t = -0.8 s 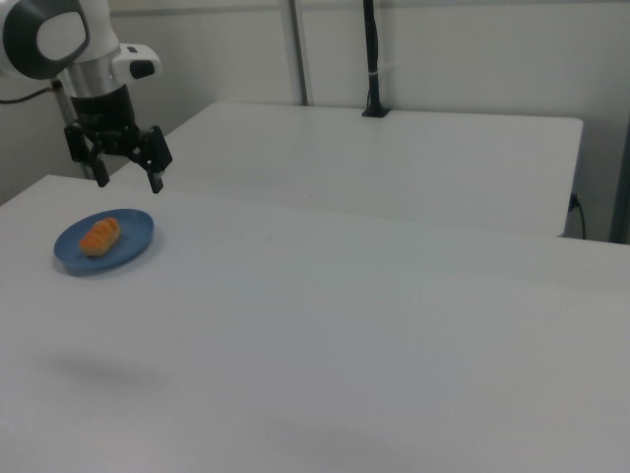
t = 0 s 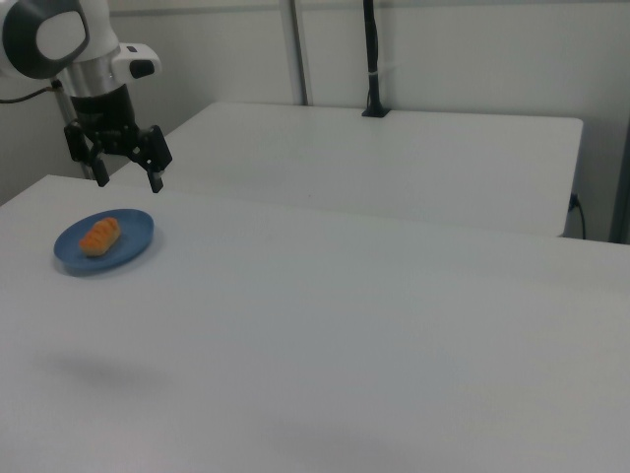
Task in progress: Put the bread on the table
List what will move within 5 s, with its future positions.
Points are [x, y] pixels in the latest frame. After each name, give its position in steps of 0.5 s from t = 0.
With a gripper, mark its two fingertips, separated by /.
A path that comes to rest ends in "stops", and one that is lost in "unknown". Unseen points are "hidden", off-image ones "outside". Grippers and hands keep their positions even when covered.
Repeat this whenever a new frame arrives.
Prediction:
golden bread roll: [100, 237] [100, 237] [100, 237] [100, 237] [100, 237] [100, 237] [100, 237] [100, 237] [100, 232] [100, 225] [98, 218]
gripper: [158, 191]/[109, 186] [138, 214]/[88, 208] [103, 235]/[58, 229] [97, 232]/[58, 223] [101, 227]/[66, 218] [115, 222]/[84, 214] [112, 223]/[81, 217] [113, 231]/[87, 229] [99, 234]/[94, 233] [97, 234]/[94, 233] [97, 213]/[96, 212]

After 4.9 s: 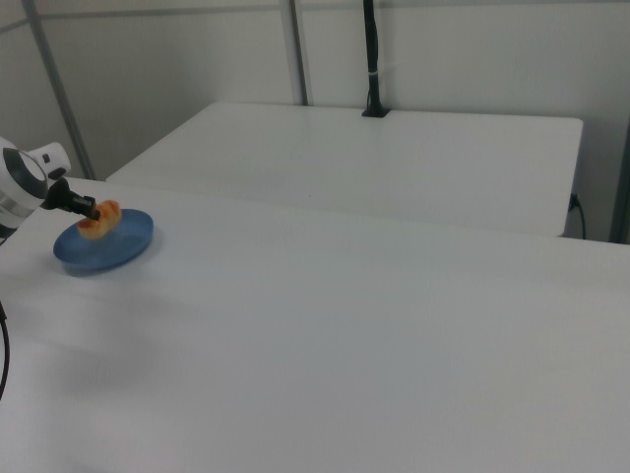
golden bread roll: [99, 220] [92, 209] [85, 198] [50, 225] [11, 279] [2, 307] [3, 314] [4, 319] stops
gripper: [98, 217]/[96, 216] [96, 197]/[94, 196] [89, 183]/[87, 182] [63, 207]/[61, 207] [1, 272]/outside outside outside outside outside outside [18, 200]/outside

